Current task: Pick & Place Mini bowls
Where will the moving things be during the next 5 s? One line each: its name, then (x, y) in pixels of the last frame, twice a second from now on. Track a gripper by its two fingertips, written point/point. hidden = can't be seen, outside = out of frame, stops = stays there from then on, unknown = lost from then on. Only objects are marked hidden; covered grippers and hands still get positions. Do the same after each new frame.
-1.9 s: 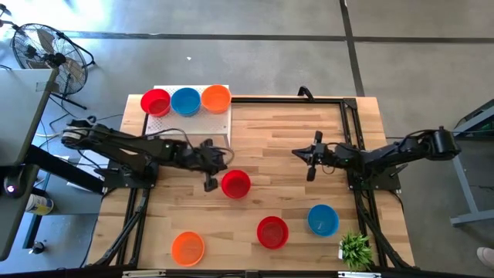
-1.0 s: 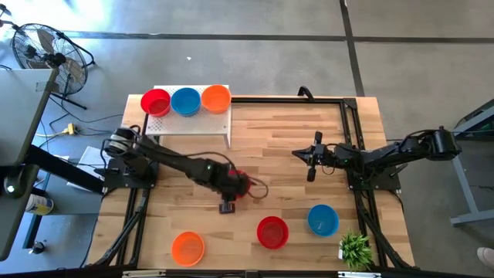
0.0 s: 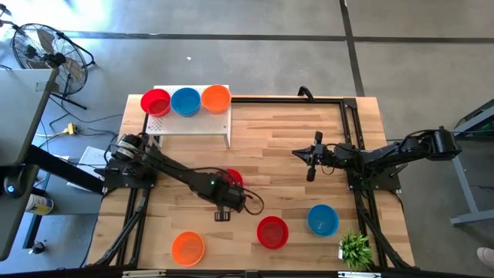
red mini bowl: (229, 182) (226, 153) (198, 125) (170, 96) (155, 89) (151, 95) (149, 99) (151, 100) (154, 102) stops
robot's left gripper: (230, 196)/(230, 197) (230, 168)/(230, 168) (200, 117)/(200, 117) (180, 90)/(180, 90) (168, 83)/(168, 83) (155, 102)/(155, 102) (165, 101)/(165, 101) (164, 101)/(164, 101) (165, 101)/(168, 103) (167, 100)/(167, 100) (204, 133)/(204, 133)

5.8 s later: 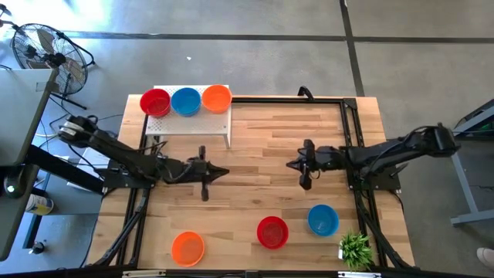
red mini bowl: (272, 232) (272, 232) (272, 232) (273, 232) (268, 219) (252, 195) (238, 187) (236, 188) stops
robot's left gripper: (230, 172)/(230, 172) (234, 179)/(234, 179) (235, 181)/(235, 181) (235, 183)/(235, 183) (235, 183)/(235, 183) (235, 183)/(235, 183) (234, 182)/(234, 182) (234, 182)/(234, 182) (234, 180)/(234, 181) (233, 189)/(233, 190) (235, 191)/(236, 197)
robot's right gripper: (286, 165)/(286, 164) (291, 184)/(291, 183) (284, 224)/(285, 217) (278, 219)/(279, 215) (277, 217)/(277, 216) (255, 184)/(255, 184) (241, 179)/(241, 179) (238, 179)/(240, 176) (255, 163)/(255, 163) (271, 154)/(271, 154) (273, 155)/(273, 155)

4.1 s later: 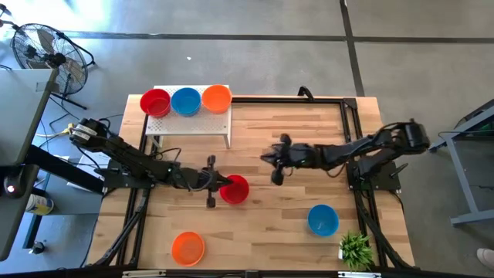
red mini bowl: (234, 189) (234, 189) (234, 189) (234, 189) (232, 186) (230, 182) (225, 164) (205, 123) (168, 91) (155, 94) (153, 98)
robot's left gripper: (235, 182)/(235, 182) (232, 191)/(232, 192) (236, 190)/(236, 198) (234, 194)/(235, 202) (233, 195)/(233, 202) (232, 196)/(232, 198) (229, 181)/(229, 182) (214, 132)/(214, 132) (181, 97)/(181, 97) (167, 95)/(167, 95) (164, 99)/(164, 99)
robot's right gripper: (260, 159)/(260, 159) (273, 155)/(273, 155) stops

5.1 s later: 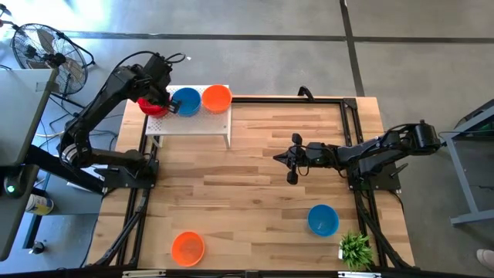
blue mini bowl: (323, 220) (323, 220) (323, 220) (323, 220) (323, 220) (323, 220) (323, 220) (323, 220) (323, 220) (316, 216) (281, 195)
robot's left gripper: (165, 99)/(165, 99) (165, 101)/(166, 101) (162, 102)/(165, 104) (160, 101)/(162, 102) (176, 102)/(176, 102) (218, 141)/(218, 141) (231, 159)/(231, 159) stops
robot's right gripper: (273, 158)/(273, 158) (273, 158)/(273, 158) (273, 158)/(273, 158) (273, 158)/(273, 158) (273, 158)/(273, 158) (273, 158)/(273, 158) (285, 169)/(285, 169) (316, 197)/(316, 191) (319, 209)/(319, 204) (318, 208)/(318, 208) (295, 184)/(295, 184)

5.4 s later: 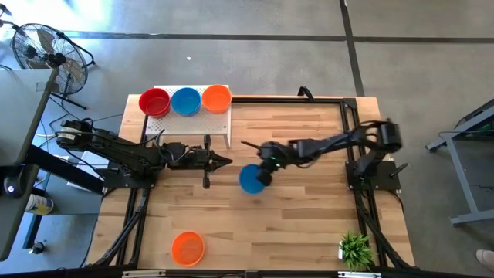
blue mini bowl: (253, 178) (247, 179) (241, 179) (238, 179) (238, 179) (237, 179) (234, 176) (230, 154) (218, 111) (191, 91) (185, 97)
robot's left gripper: (233, 162)/(233, 162) (233, 162)/(233, 163) (233, 162)/(233, 162) (236, 167)/(236, 167) (234, 181)/(234, 183) (237, 188)/(237, 194) (233, 190)/(233, 192) (242, 181)/(242, 181) (221, 126)/(221, 126) (202, 101)/(202, 101) (192, 104)/(192, 104)
robot's right gripper: (260, 169)/(260, 169) (242, 167)/(242, 166) (247, 160)/(248, 157) (274, 149)/(274, 149) (281, 151)/(281, 151) stops

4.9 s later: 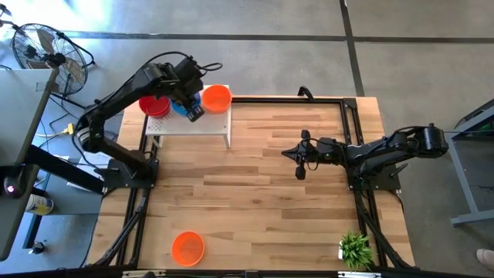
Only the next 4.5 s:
orange mini bowl: (188, 249) (188, 249) (188, 249) (188, 249) (188, 249) (188, 249) (188, 249) (188, 249) (190, 247) (201, 224)
robot's left gripper: (194, 102)/(194, 102) (195, 108)/(195, 108) (190, 105)/(192, 109) (191, 107)/(194, 111) (216, 143)/(216, 144) (216, 177)/(216, 177) (203, 207)/(203, 208) (197, 229)/(196, 237) (195, 229)/(195, 235) (198, 216)/(198, 217)

